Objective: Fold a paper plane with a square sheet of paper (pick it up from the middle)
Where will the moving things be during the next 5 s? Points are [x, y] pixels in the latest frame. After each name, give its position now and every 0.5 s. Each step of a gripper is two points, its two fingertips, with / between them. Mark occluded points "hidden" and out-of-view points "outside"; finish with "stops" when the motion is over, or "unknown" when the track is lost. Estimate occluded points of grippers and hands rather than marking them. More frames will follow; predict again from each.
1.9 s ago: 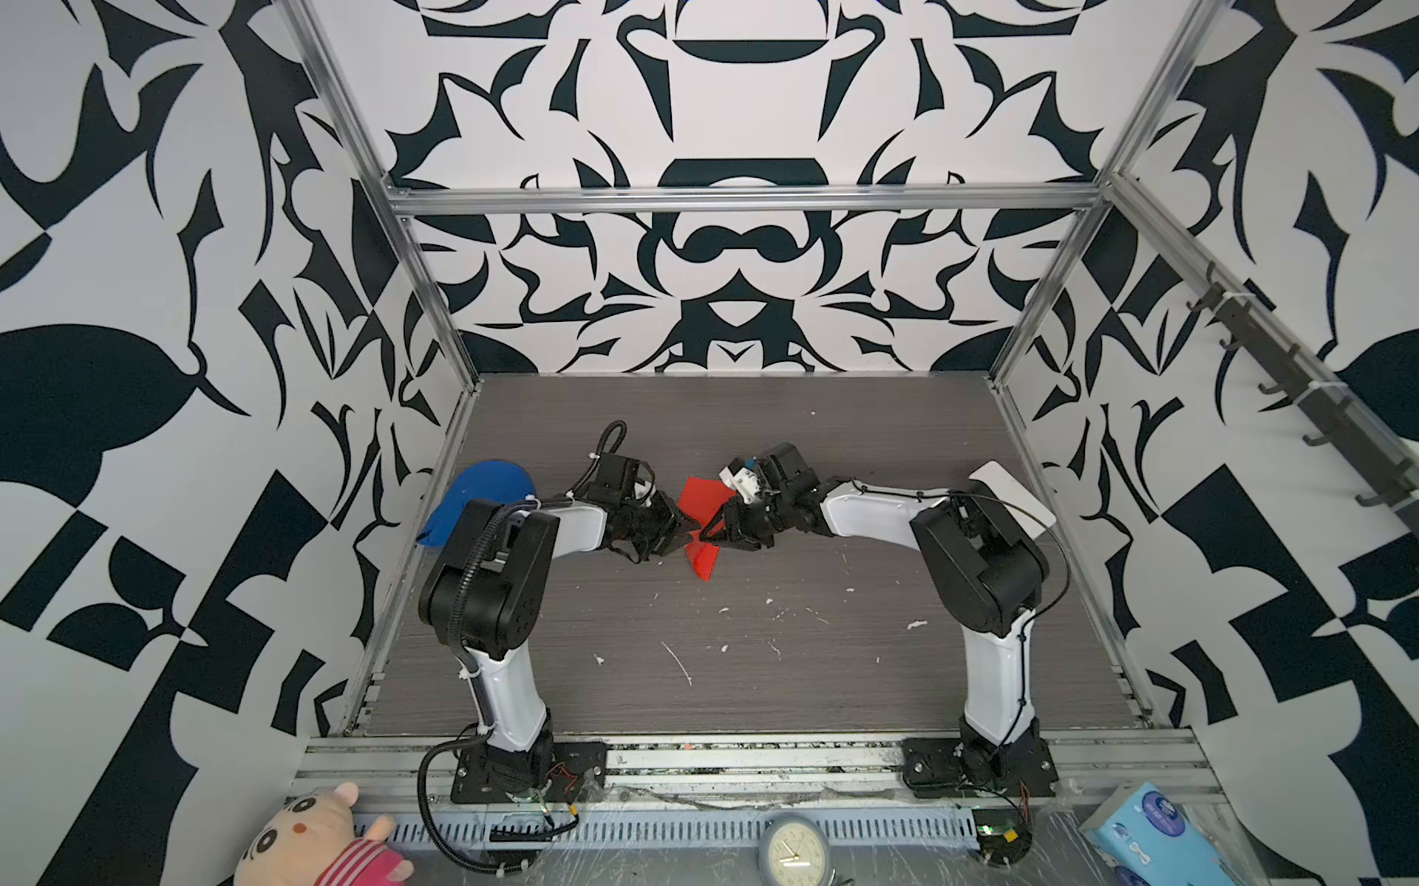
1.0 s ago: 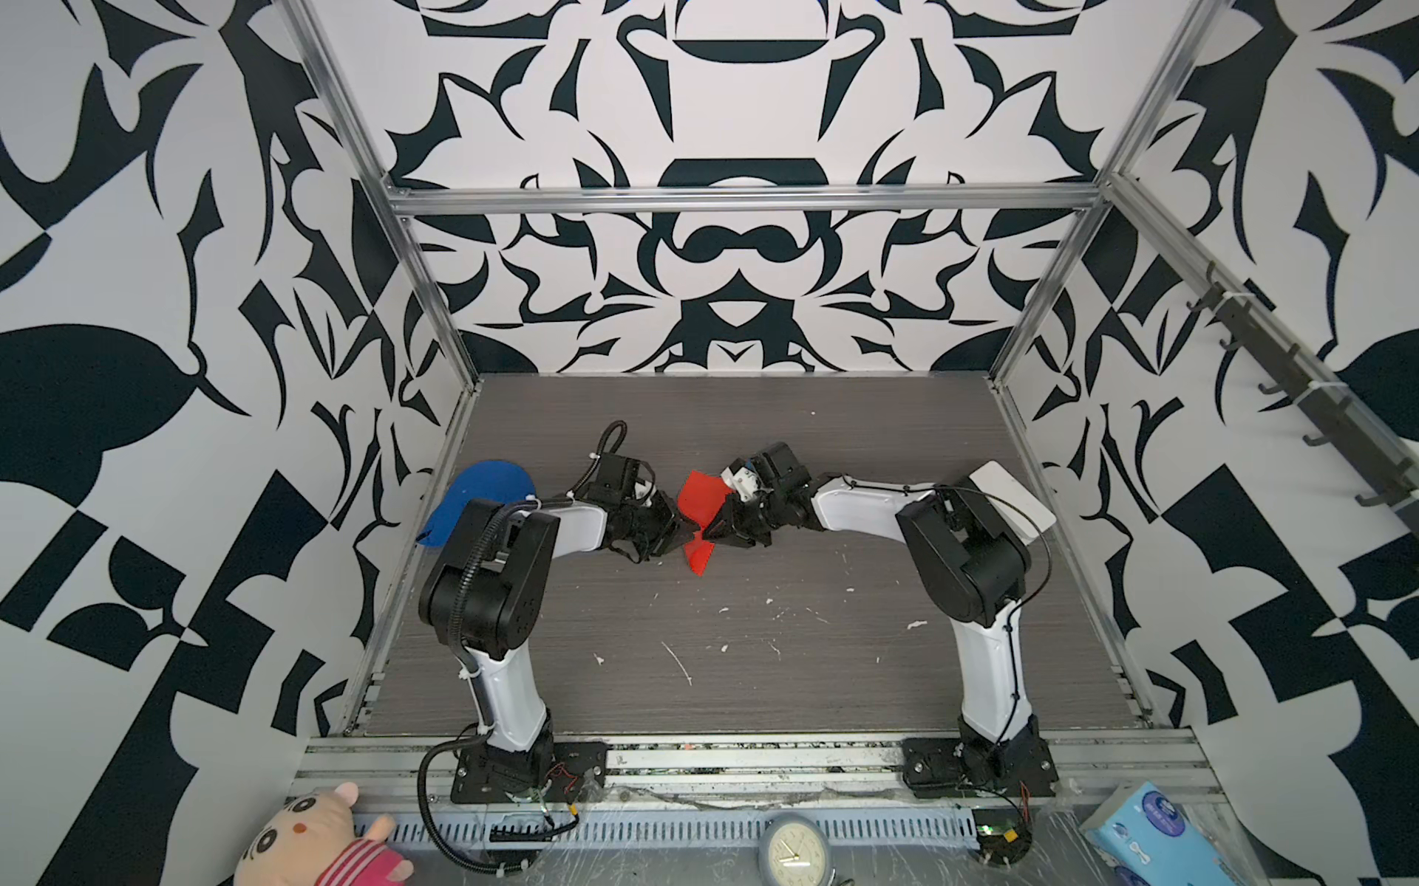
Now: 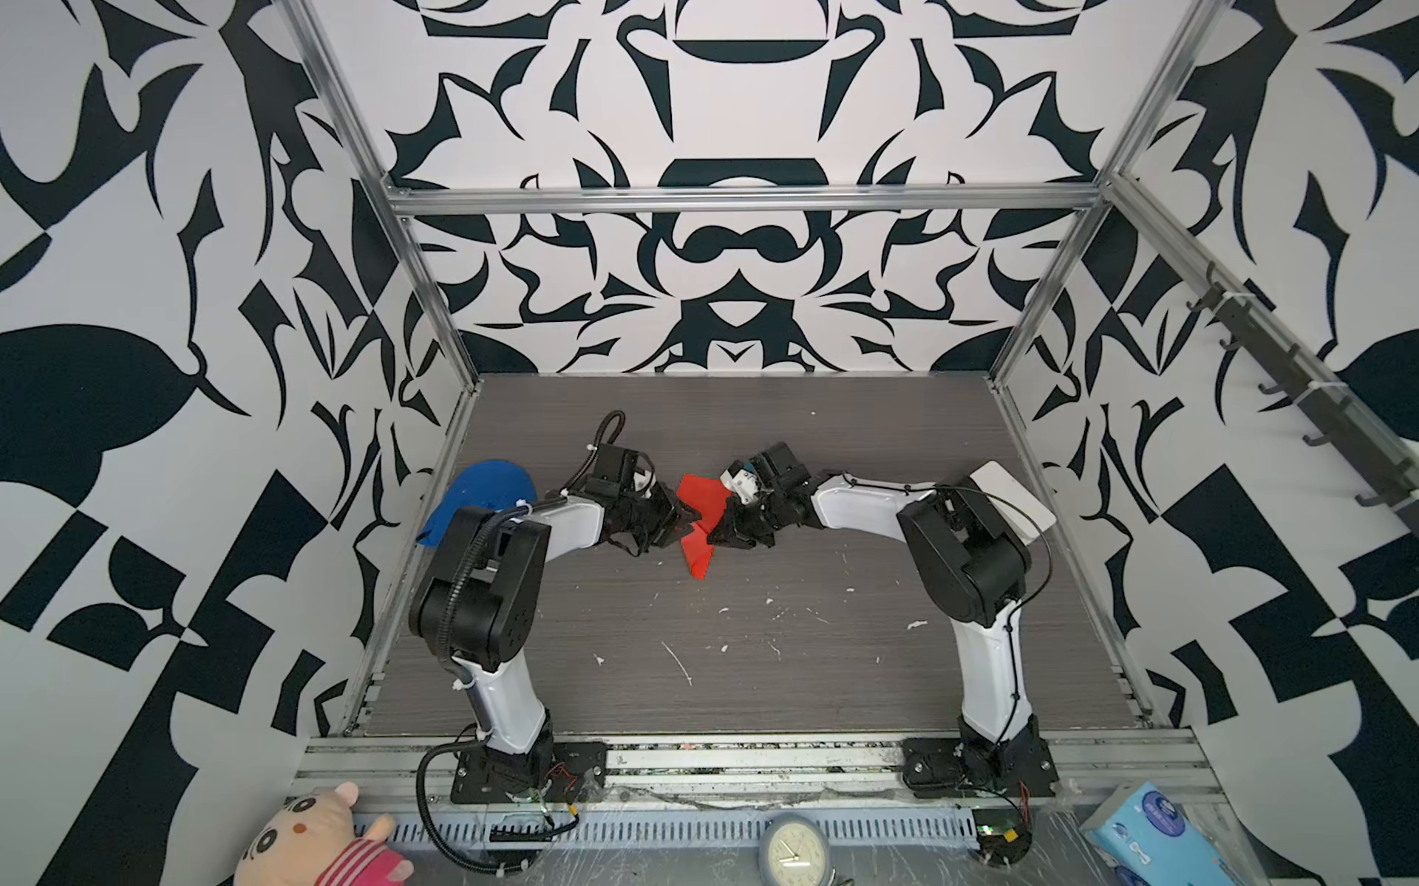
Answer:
robot's left gripper: [693, 528]/[701, 517] [689, 507]/[697, 499] [682, 526]/[686, 523] [679, 537]/[680, 536] [680, 537]/[680, 537] [680, 537]/[680, 537] [681, 537]/[681, 537] [682, 536]/[682, 536] [682, 536]/[682, 536] [683, 533]/[683, 533] [678, 527]/[680, 525]
robot's right gripper: [708, 542]/[708, 542] [717, 553]/[717, 553] [700, 564]/[700, 564] [686, 569]/[686, 569] [690, 554]/[690, 554] [696, 552]/[696, 552] stops

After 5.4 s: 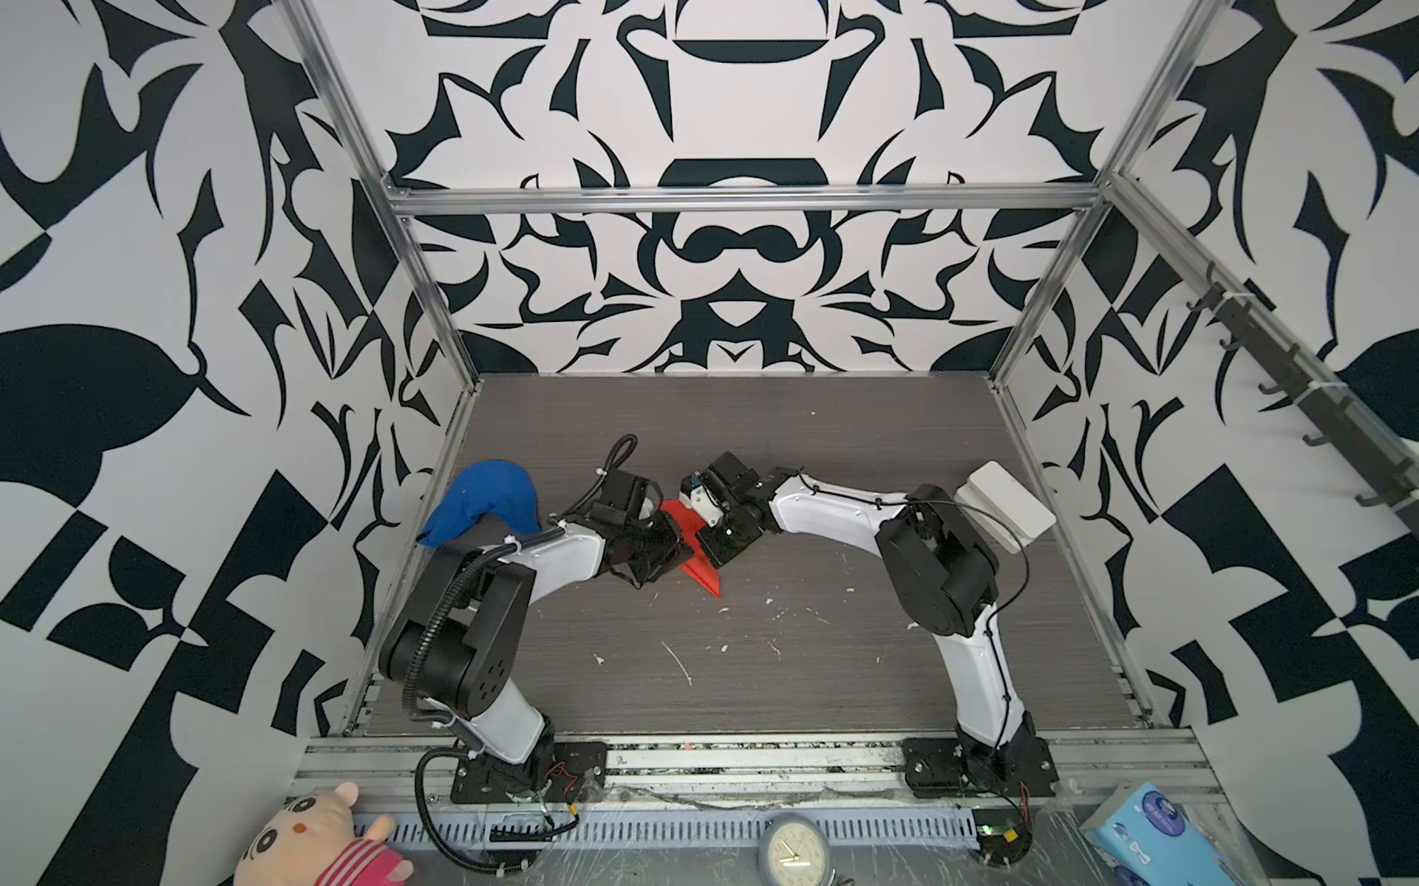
robot's right gripper: [707, 554]/[707, 554] [706, 554]/[706, 554] [706, 554]/[706, 554] [706, 554]/[706, 554] [700, 553]/[704, 550] [688, 567]/[688, 567] [689, 581]/[689, 581] [691, 571]/[691, 571] [702, 579]/[702, 579] stops

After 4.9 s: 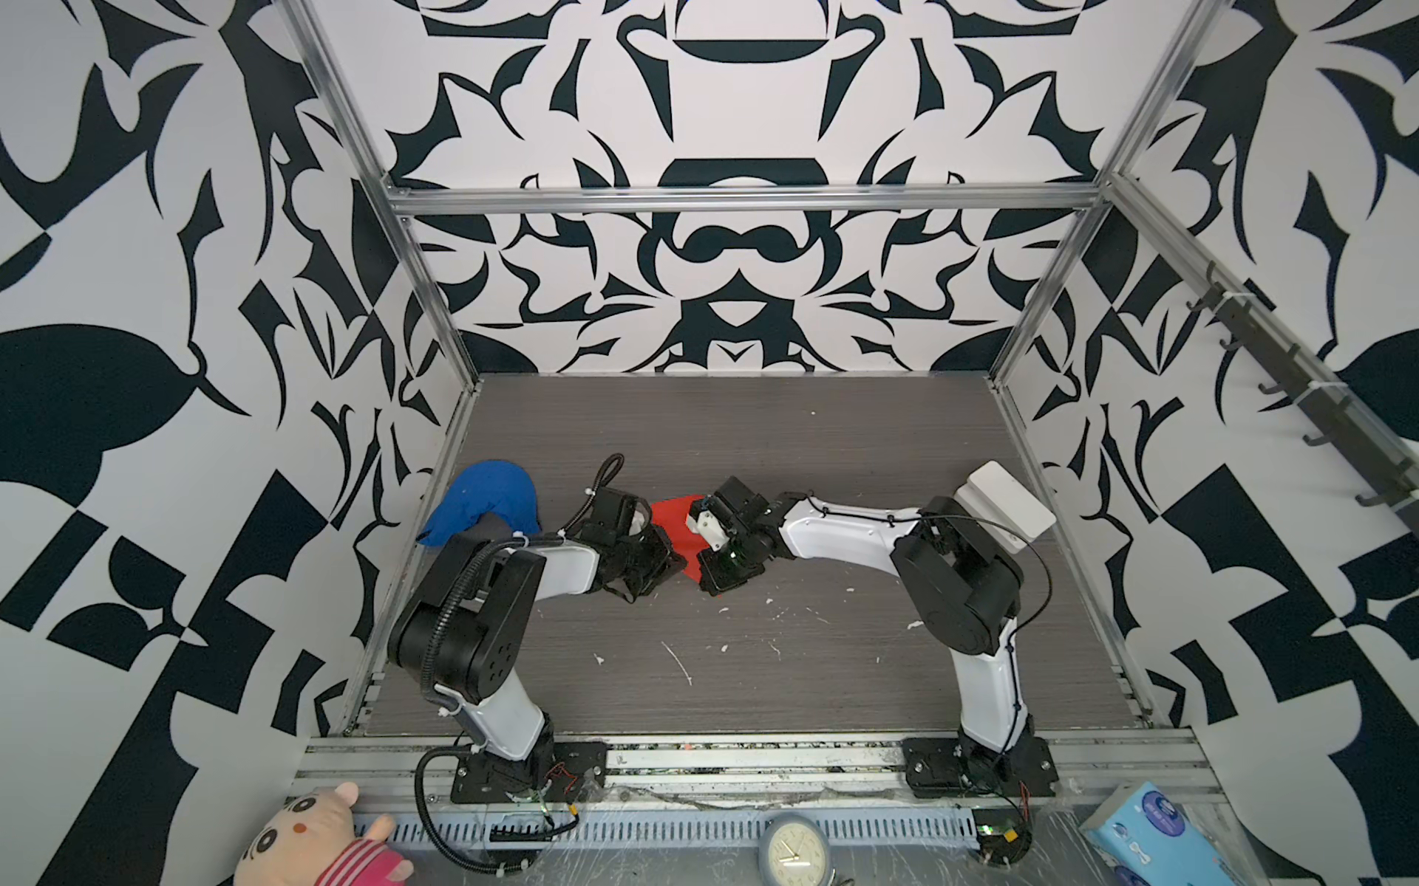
robot's right gripper: [704, 586]/[704, 586] [731, 588]/[731, 588] [707, 573]/[707, 573] [735, 571]/[735, 571] [706, 568]/[706, 568] [720, 574]/[720, 574] [743, 571]/[743, 571] [712, 564]/[712, 564] stops

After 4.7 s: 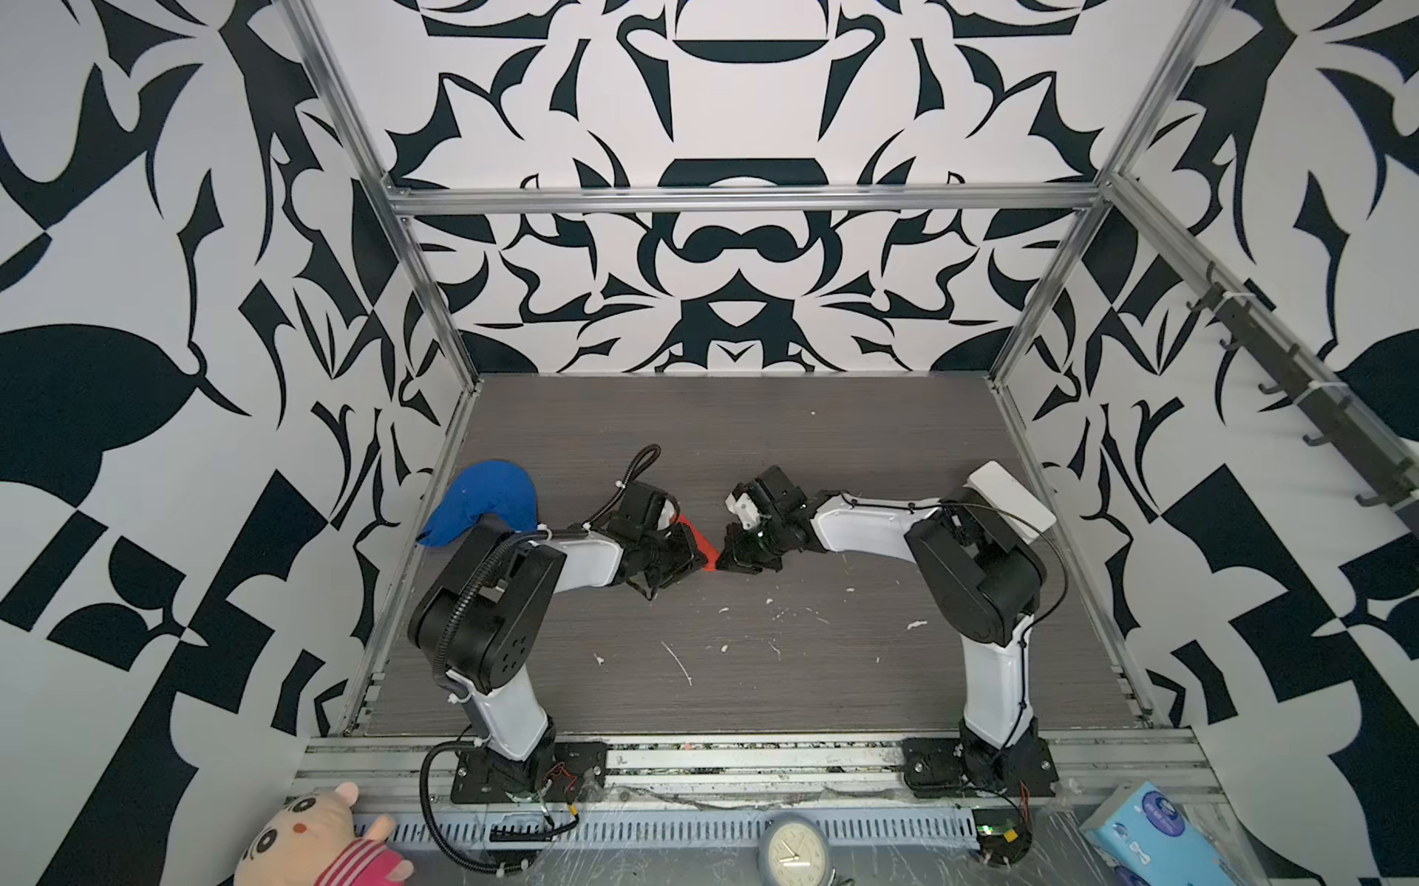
robot's left gripper: [704, 562]/[706, 560] [676, 565]/[678, 564] [659, 554]/[662, 552] [697, 562]/[700, 560] [636, 558]/[647, 548] [638, 573]/[656, 549] [663, 556]/[673, 542] [673, 542]/[673, 542] [669, 533]/[669, 533] [666, 545]/[666, 545] [667, 551]/[667, 551]
robot's right gripper: [719, 566]/[719, 566] [722, 566]/[722, 566] [722, 566]/[722, 566] [722, 566]/[722, 566] [719, 568]/[719, 568] [688, 535]/[693, 535] [692, 526]/[700, 526] [706, 536]/[727, 527] [684, 581]/[696, 552] [681, 561]/[689, 544] [680, 568]/[688, 551]

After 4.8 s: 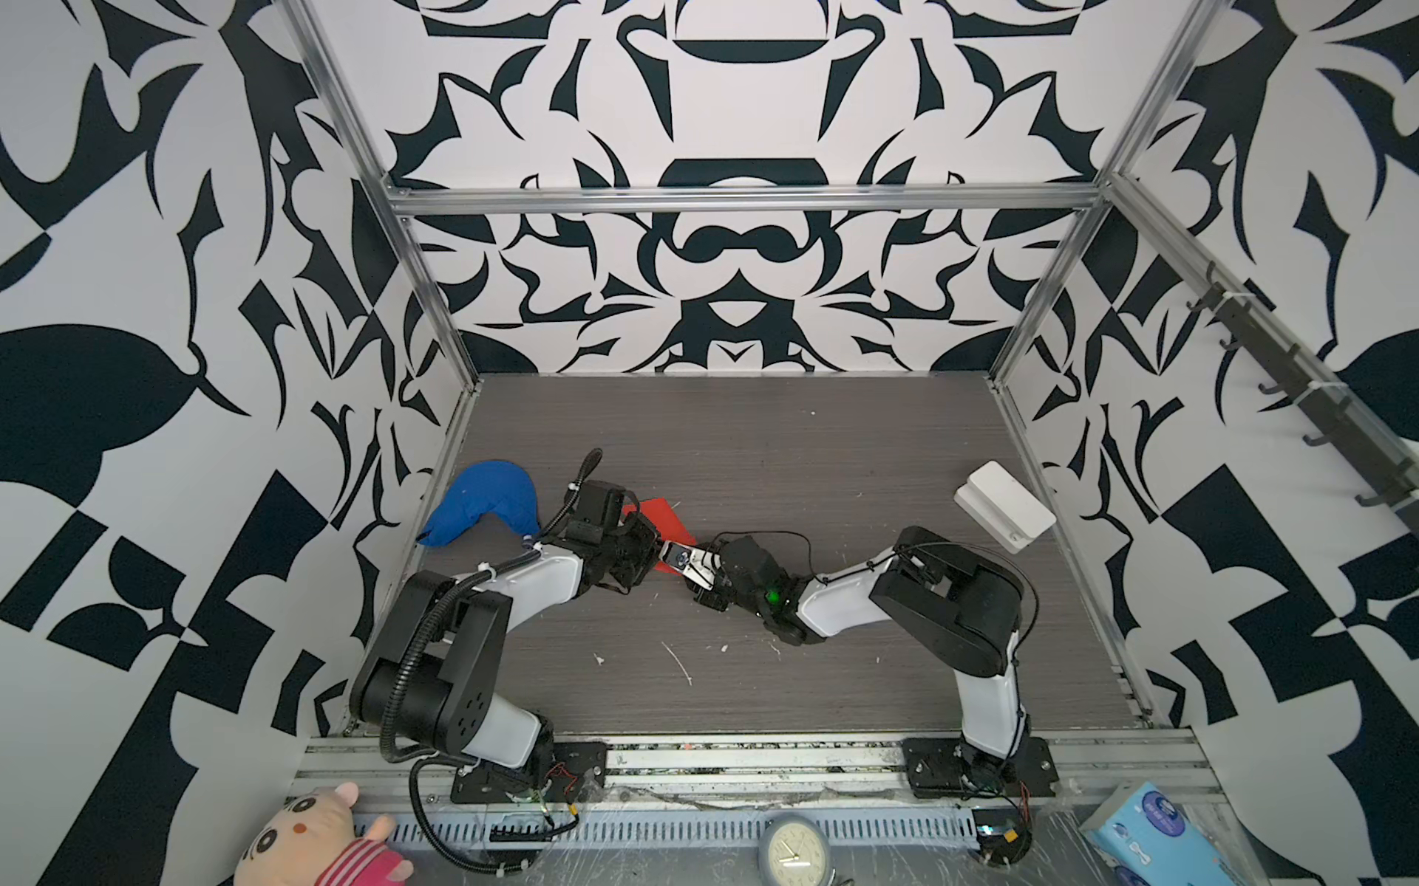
robot's left gripper: [667, 547]/[667, 547] [668, 554]/[668, 554] [667, 555]/[667, 555] [644, 548]/[650, 534] [643, 551]/[648, 539] [617, 545]/[626, 523] [633, 555]/[641, 540] [650, 560]/[655, 551] [655, 539]/[659, 534] [647, 542]/[649, 539] [646, 547]/[648, 544]

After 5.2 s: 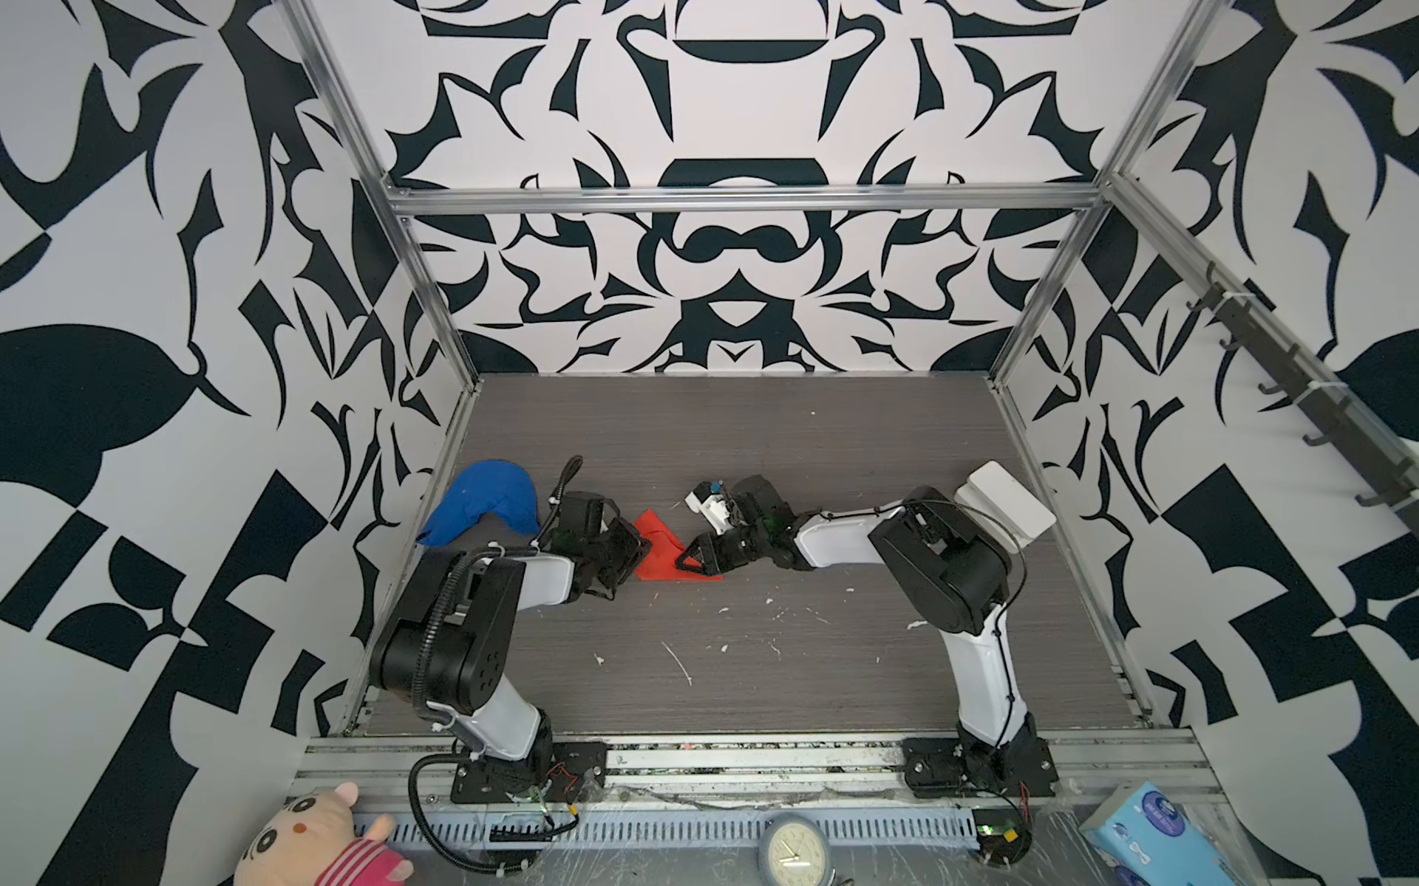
robot's left gripper: [647, 547]/[649, 544] [649, 547]/[651, 544] [650, 548]/[652, 545] [652, 542]/[658, 533] [674, 536]/[678, 530] [673, 553]/[675, 549] stops
robot's right gripper: [677, 564]/[684, 563] [689, 570]/[695, 569] [693, 570]/[698, 570] [700, 571]/[702, 571] stops

